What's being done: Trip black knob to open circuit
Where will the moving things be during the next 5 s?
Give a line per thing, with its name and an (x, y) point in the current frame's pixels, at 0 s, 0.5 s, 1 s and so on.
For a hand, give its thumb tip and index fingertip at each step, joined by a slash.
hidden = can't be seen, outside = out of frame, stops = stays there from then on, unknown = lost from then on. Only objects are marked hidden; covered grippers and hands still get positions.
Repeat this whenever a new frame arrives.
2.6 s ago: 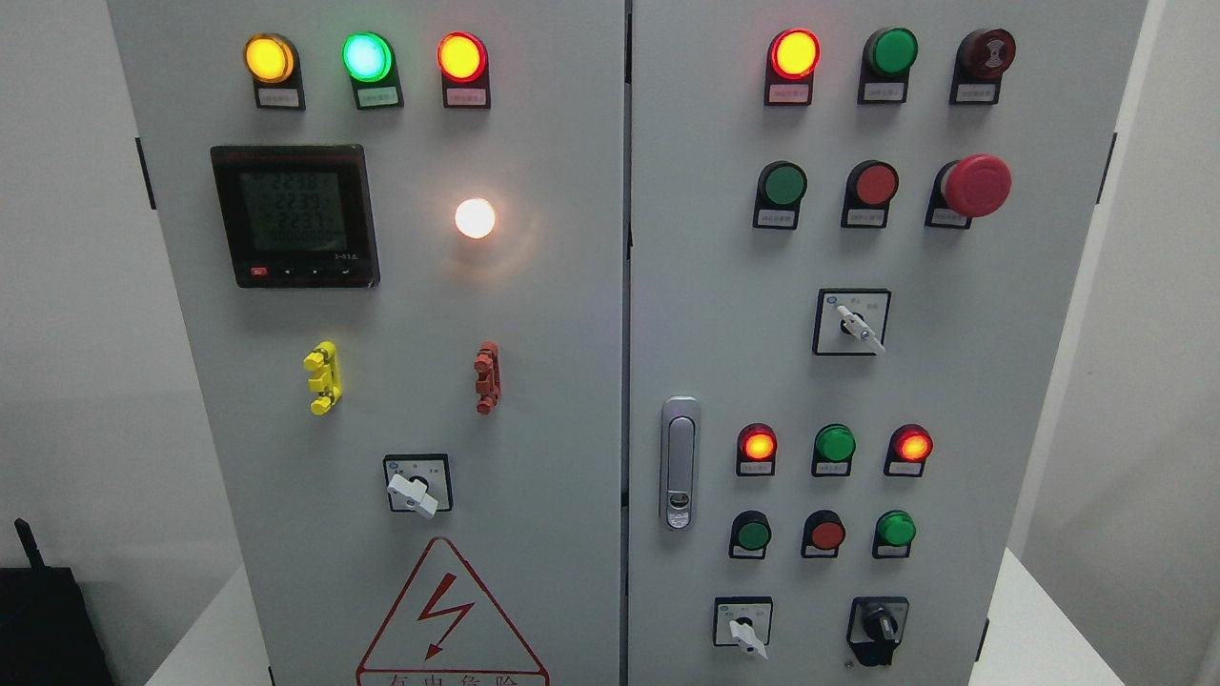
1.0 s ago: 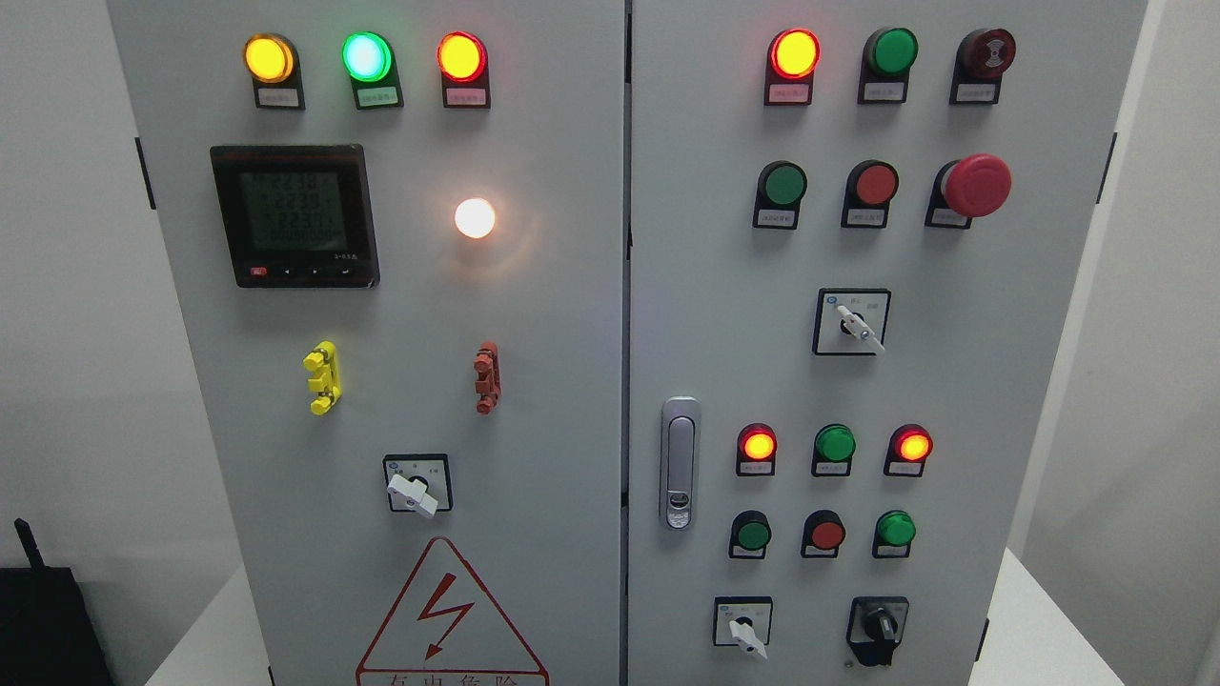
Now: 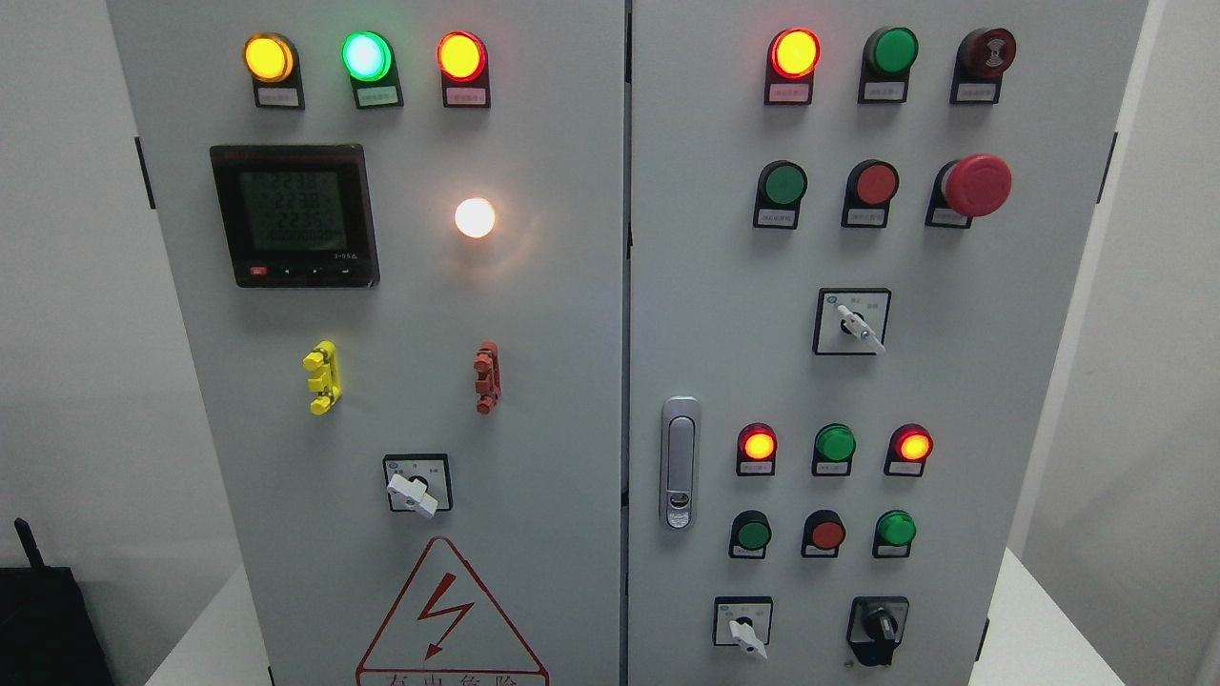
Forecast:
robot hand: outside outside outside (904, 684)/(907, 671) (903, 684)/(907, 666) (902, 684)/(906, 661) (899, 684)/(903, 659) (895, 684)/(897, 658) (891, 684)/(893, 657) (886, 684)/(888, 657) (880, 684)/(882, 656)

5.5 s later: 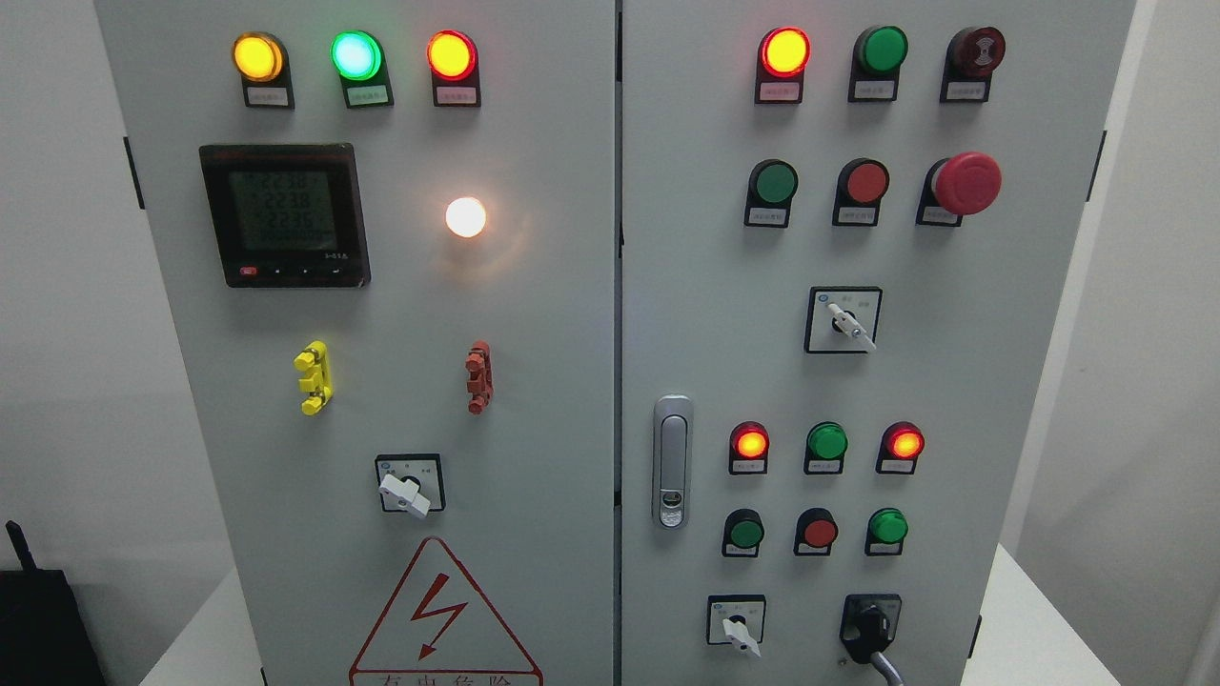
robot hand: (873, 684)/(875, 656) (869, 684)/(871, 654) (867, 684)/(869, 654) (867, 684)/(869, 654) (866, 684)/(868, 654) (867, 684)/(868, 655) (872, 684)/(874, 657) (883, 684)/(885, 657) (892, 684)/(894, 659) (897, 684)/(899, 662) outside

